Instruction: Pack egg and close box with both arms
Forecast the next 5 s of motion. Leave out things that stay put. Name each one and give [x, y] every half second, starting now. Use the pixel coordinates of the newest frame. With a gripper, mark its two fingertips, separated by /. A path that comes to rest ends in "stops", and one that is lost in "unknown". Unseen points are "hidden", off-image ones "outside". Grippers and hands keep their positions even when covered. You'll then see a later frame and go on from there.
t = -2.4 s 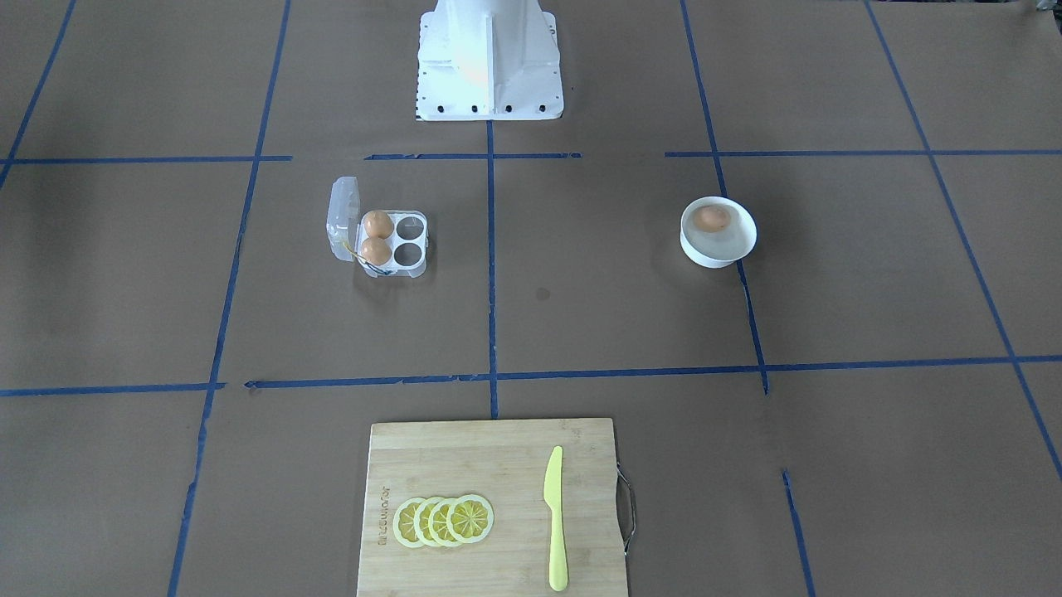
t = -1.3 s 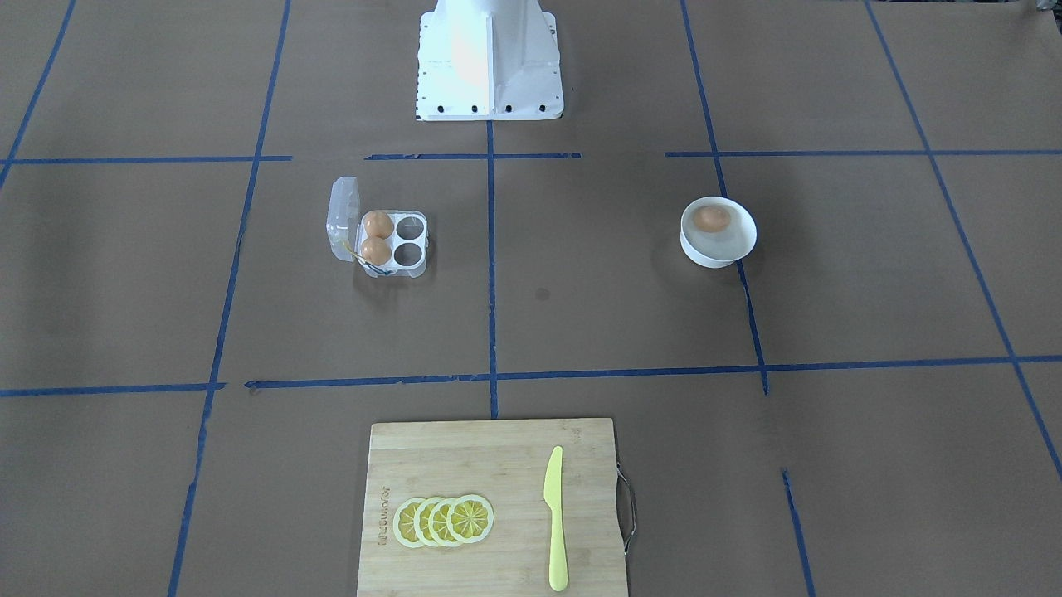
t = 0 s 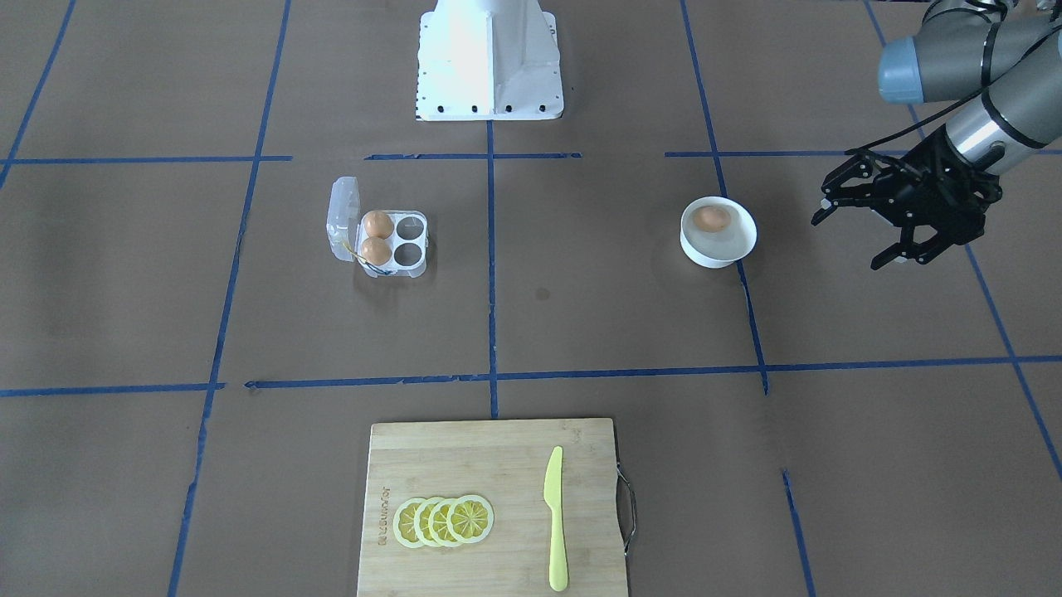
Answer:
brown egg: [712, 217] [712, 217] [712, 217] [712, 217] [712, 217] [712, 217] [712, 217] [712, 216] [712, 216] [712, 216] [680, 222]
robot's left gripper: [871, 266]/[817, 225] [815, 248]/[761, 226] [756, 233]/[707, 223] [747, 231]/[697, 226] [741, 230]/[692, 228] [736, 229]/[691, 227] [734, 227]/[689, 225] [730, 225]/[687, 223] [726, 224]/[689, 223] stops

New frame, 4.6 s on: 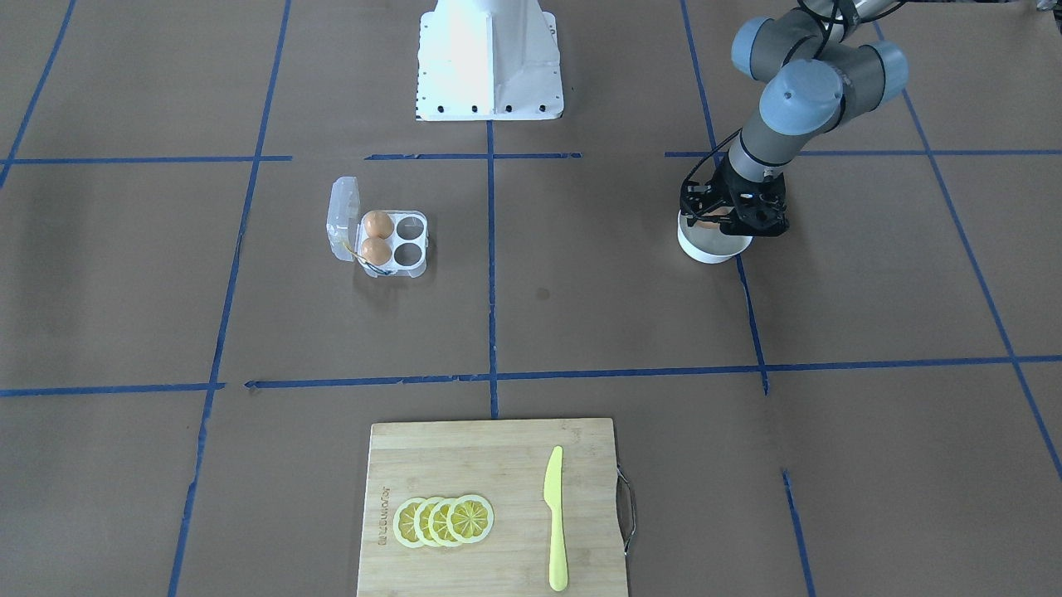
brown egg: [712, 216] [668, 224] [623, 233] [570, 238] [477, 226] [425, 220] [414, 218] [404, 216] [407, 221] hidden hidden
robot's left gripper: [726, 225]/[691, 223] [737, 234]/[701, 232] [702, 253]/[662, 249] [589, 250]/[547, 240] [481, 243]/[442, 228] [430, 229]/[393, 211] [420, 228]/[383, 210] [418, 229]/[382, 211] [424, 234]/[380, 213] [431, 251]/[385, 227] [519, 293]/[469, 266]
robot's right gripper: outside outside outside outside outside outside outside outside outside outside [61, 248]/outside

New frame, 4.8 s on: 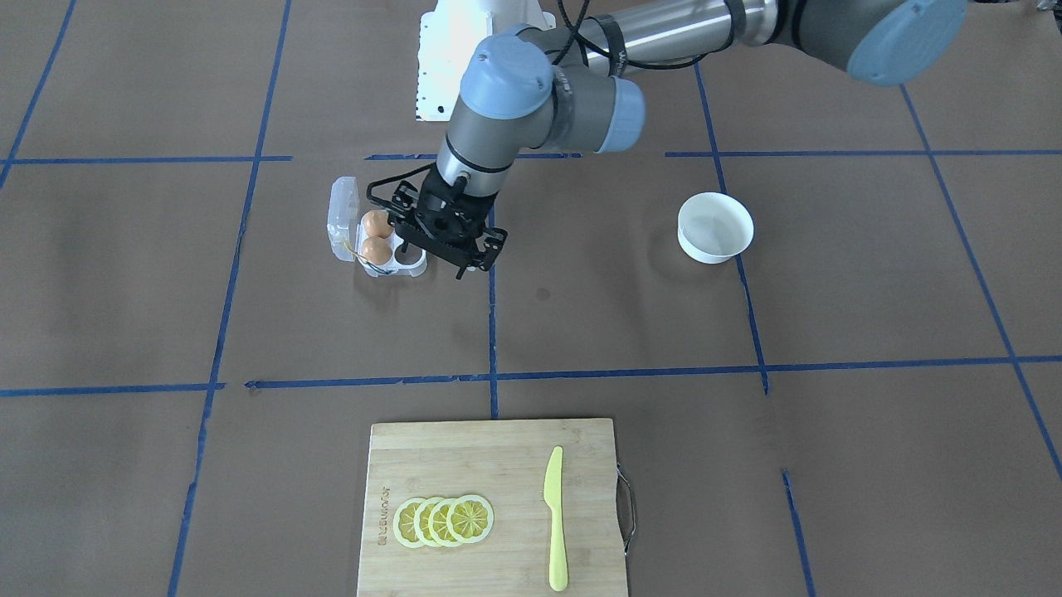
robot's left gripper: [462, 276]/[413, 251] [613, 317]/[561, 288] [822, 349]/[760, 321] [909, 351]/[841, 321] [920, 349]/[851, 318] [937, 350]/[866, 319] [1024, 357]/[934, 326] outside outside outside outside
robot's right gripper: outside [158, 243]/[95, 245] [260, 224]/[201, 228] [313, 209]/[257, 213] [399, 195]/[343, 197] [371, 212]/[313, 210] [199, 286]/[133, 284] outside outside outside outside

